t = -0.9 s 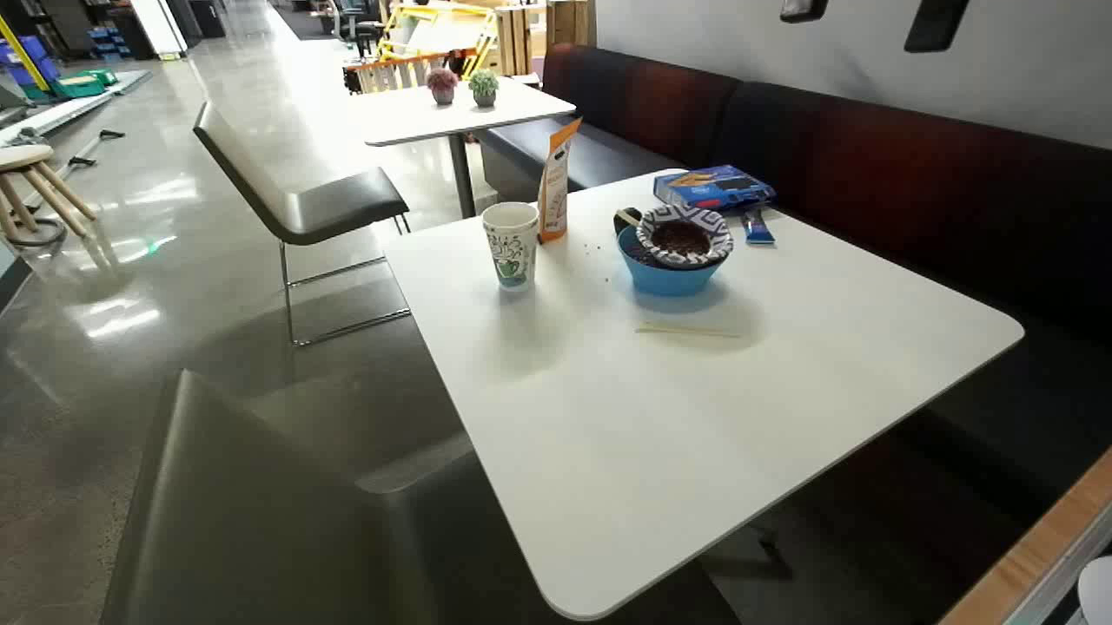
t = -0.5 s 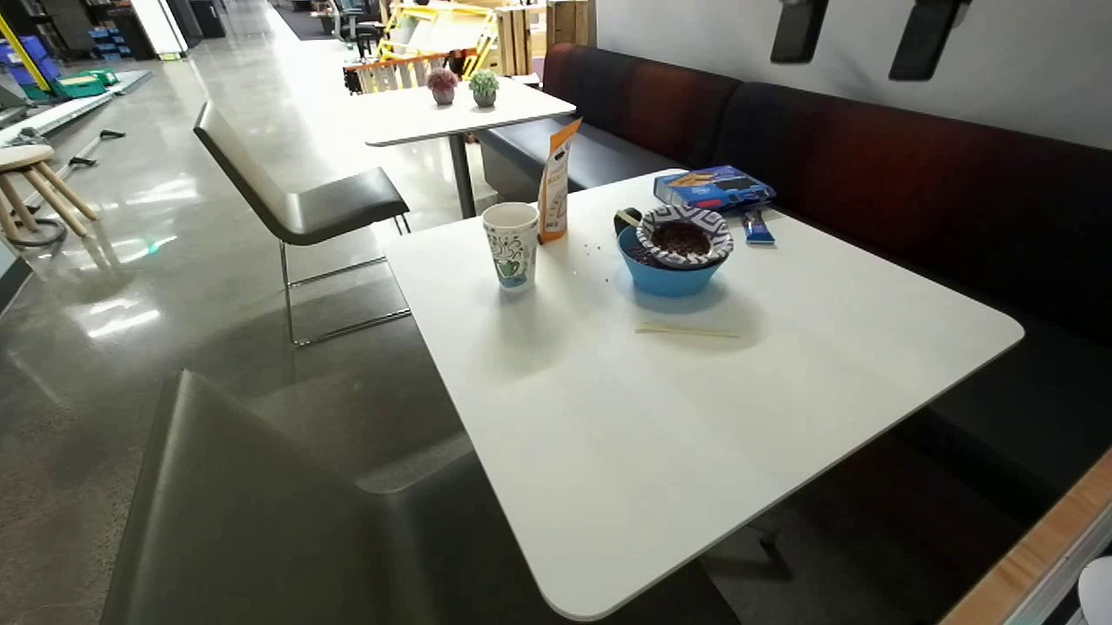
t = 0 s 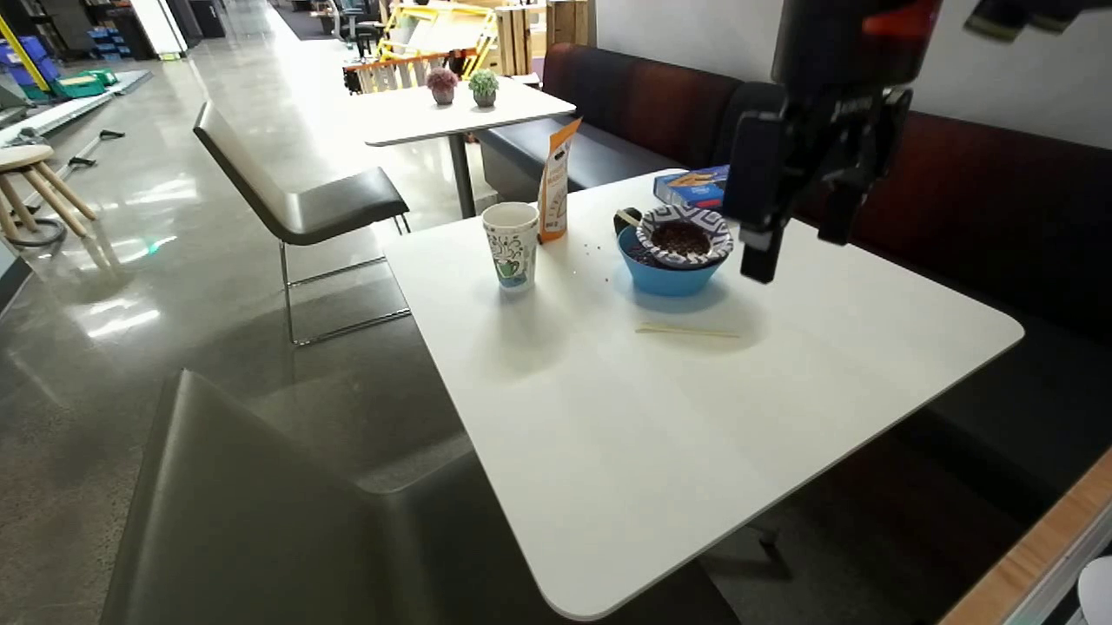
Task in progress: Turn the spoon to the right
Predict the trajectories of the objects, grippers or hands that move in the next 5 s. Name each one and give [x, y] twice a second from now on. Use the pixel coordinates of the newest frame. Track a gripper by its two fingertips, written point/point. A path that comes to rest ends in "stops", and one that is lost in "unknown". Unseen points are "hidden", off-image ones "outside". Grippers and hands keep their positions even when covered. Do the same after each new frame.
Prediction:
pale plastic spoon: [688, 332] [688, 332] [688, 332] [688, 332] [688, 332] [688, 332] [688, 332] [686, 330] [682, 318] [678, 305] [685, 300]
gripper: [831, 237]/[762, 272] [767, 288]/[725, 335] [750, 281]/[715, 327] [744, 310]/[736, 357] [741, 320]/[750, 369] [708, 316]/[713, 360] [701, 322]/[700, 352] [690, 326]/[690, 334] [691, 328]/[690, 333] [694, 311]/[689, 315] [694, 301]/[685, 304]

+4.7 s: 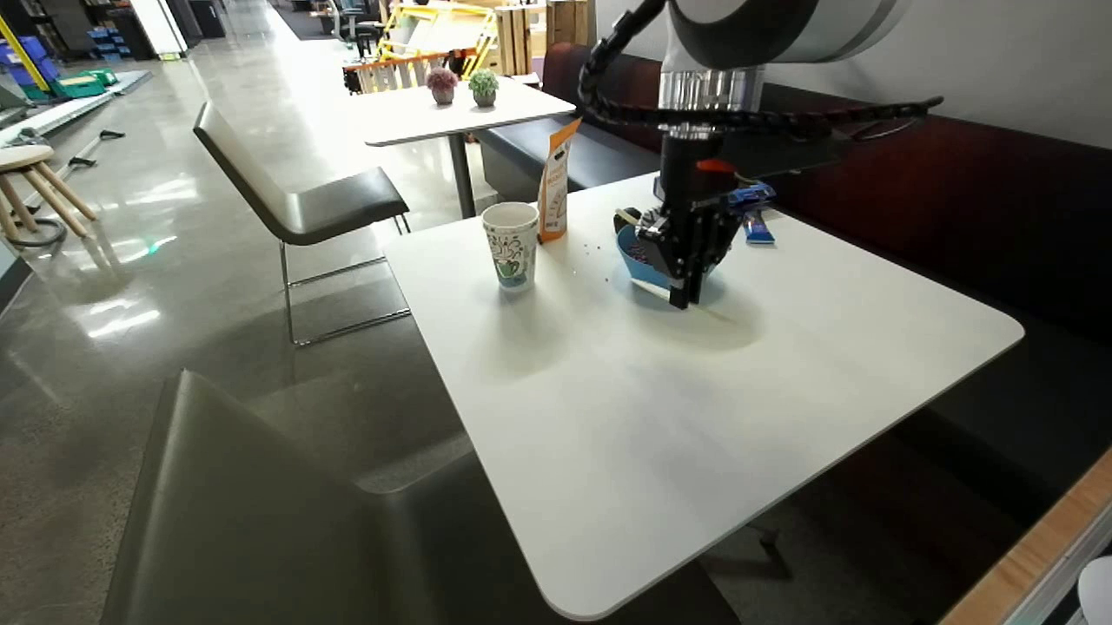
pale plastic spoon: [676, 299] [692, 300] [709, 302] [724, 305] [714, 329] [694, 334] [661, 326] [655, 316] [669, 322] [674, 344] [674, 344]
gripper: [688, 303]/[681, 306] [711, 312]/[700, 314] [724, 316]/[713, 318] [728, 311]/[716, 311] [719, 337]/[708, 336] [701, 338]/[693, 336] [655, 336]/[650, 333] [640, 316]/[639, 311] [668, 317]/[665, 300] [703, 252]/[675, 217] [771, 136]/[707, 116]

